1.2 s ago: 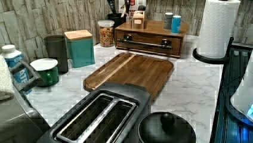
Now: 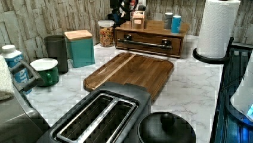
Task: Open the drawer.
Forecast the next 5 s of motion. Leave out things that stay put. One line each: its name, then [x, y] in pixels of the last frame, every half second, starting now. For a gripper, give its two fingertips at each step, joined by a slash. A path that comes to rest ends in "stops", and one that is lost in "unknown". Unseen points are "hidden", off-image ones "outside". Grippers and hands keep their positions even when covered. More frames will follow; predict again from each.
wooden drawer with metal handle: [148, 43] [148, 43] [148, 43] [148, 43] [148, 43] [148, 43] [148, 43] [147, 44] [146, 45] [142, 48] [140, 50]
black robot gripper: [117, 23]/[127, 19] [128, 25]/[138, 19] [135, 25]/[145, 20] [138, 32]/[146, 27] [131, 39]/[140, 33] [134, 50]/[141, 42] [136, 56]/[142, 48] [137, 57]/[141, 50] [132, 60]/[137, 52] [126, 67]/[132, 57] [123, 71]/[129, 61]

